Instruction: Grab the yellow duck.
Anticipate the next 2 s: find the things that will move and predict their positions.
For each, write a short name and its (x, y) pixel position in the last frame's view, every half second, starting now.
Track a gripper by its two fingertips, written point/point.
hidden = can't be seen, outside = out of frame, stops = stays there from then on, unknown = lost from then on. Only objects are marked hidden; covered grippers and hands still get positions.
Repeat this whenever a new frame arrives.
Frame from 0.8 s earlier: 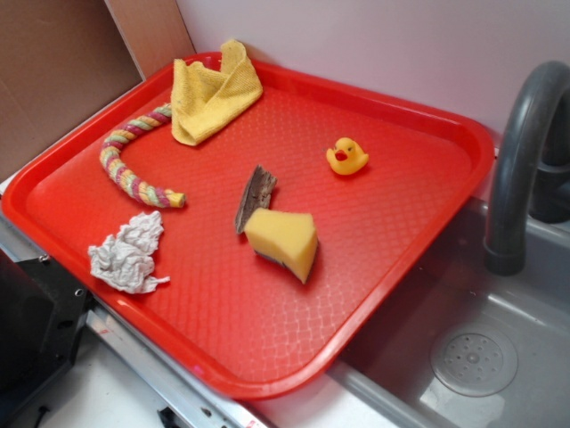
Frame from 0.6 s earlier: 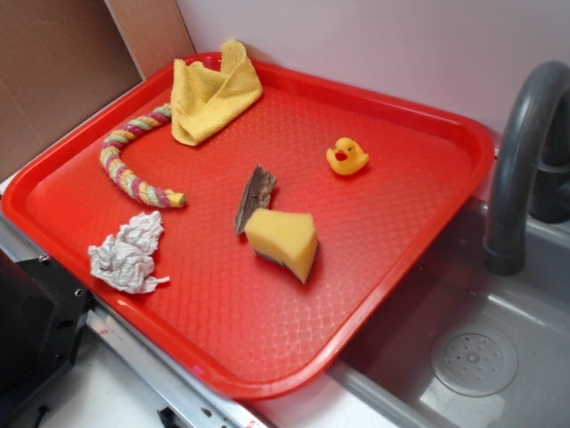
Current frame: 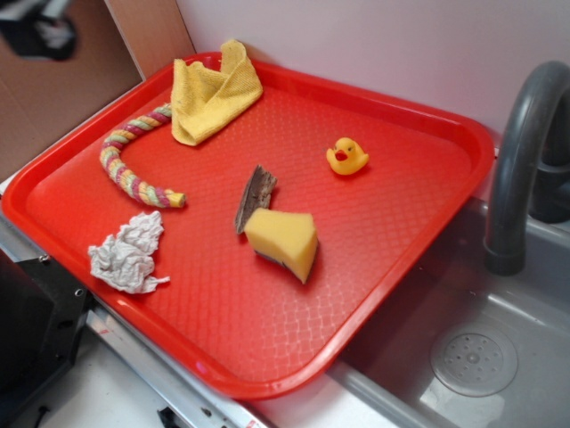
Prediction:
yellow rubber duck: (347, 157) (347, 157) (347, 157) (351, 156) (364, 155)
robot's right gripper: (11, 52)/(74, 51) (192, 98)/(270, 82) (289, 122)/(364, 114) (325, 156)/(396, 157) (349, 160)/(399, 161)

